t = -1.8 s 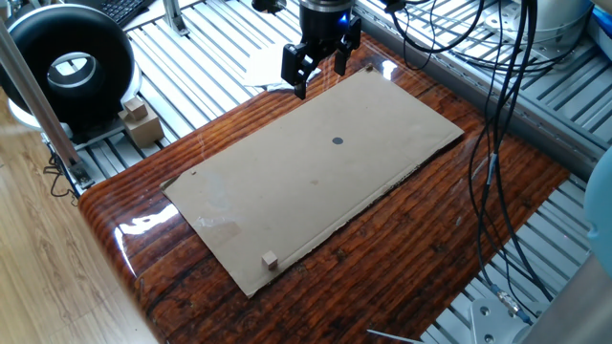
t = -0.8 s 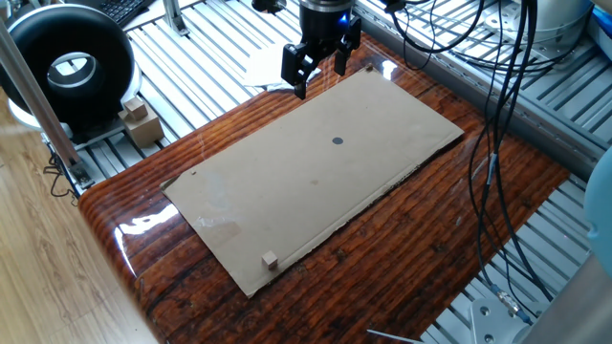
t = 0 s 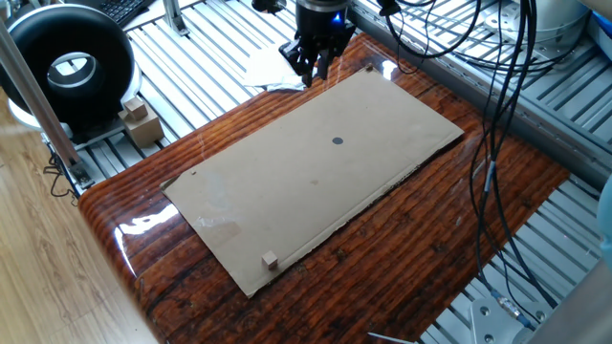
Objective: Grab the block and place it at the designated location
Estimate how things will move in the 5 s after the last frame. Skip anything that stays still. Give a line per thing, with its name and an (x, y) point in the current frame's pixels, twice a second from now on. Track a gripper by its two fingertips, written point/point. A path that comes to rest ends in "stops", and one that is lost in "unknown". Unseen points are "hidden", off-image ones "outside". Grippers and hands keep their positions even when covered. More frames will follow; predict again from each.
gripper: (313, 81)/(314, 81) (312, 80)/(313, 80) (311, 97)/(311, 97) (316, 97)/(316, 97) (311, 96)/(312, 95) (310, 94)/(310, 94) (303, 96)/(303, 96) (309, 99)/(309, 99) (312, 126)/(313, 125) (317, 172)/(318, 172) (318, 201)/(318, 201)

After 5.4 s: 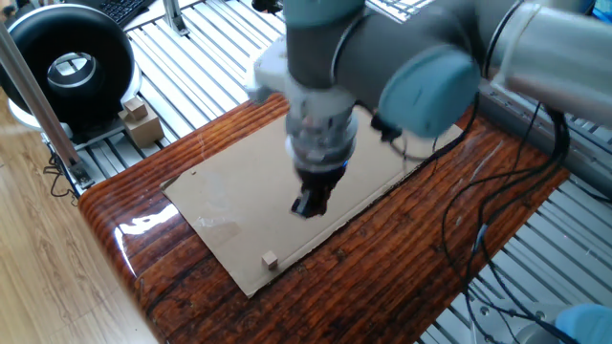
gripper: (320, 211)/(324, 206) (282, 266)/(302, 242) (272, 266)/(292, 246) (271, 259)/(290, 242) (271, 257)/(290, 240) (270, 259)/(291, 240) (258, 258)/(279, 238) (253, 259)/(275, 240) (258, 260)/(278, 244) (261, 267)/(281, 253) (263, 267)/(279, 255)

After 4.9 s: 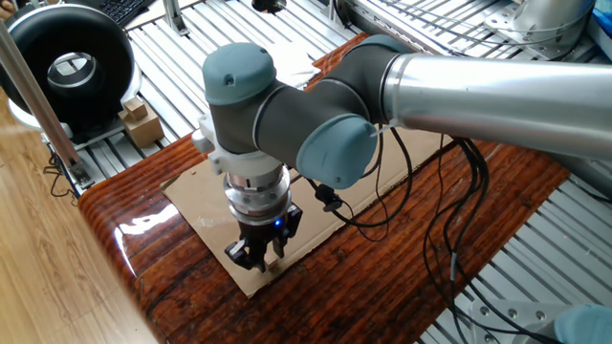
small wooden block: (270, 260) (271, 259) (272, 257) (277, 236) (284, 206) (285, 193) (287, 180) (303, 162) (330, 139) (338, 135) (339, 137)
gripper: (262, 267)/(280, 254) (264, 265)/(277, 256) (271, 261)/(272, 261) (275, 246)/(275, 246) (284, 209)/(284, 209) (285, 196)/(285, 195) (282, 191)/(283, 191) (296, 156)/(297, 155) (327, 136)/(327, 136) (338, 136)/(338, 136) (339, 137)/(339, 137)

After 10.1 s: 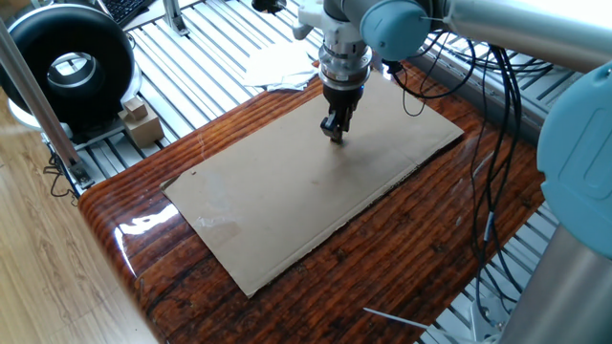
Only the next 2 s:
gripper: (336, 142)/(344, 130) (338, 141)/(346, 129) (340, 134)/(345, 125) (328, 120)/(329, 120) (309, 118)/(310, 118)

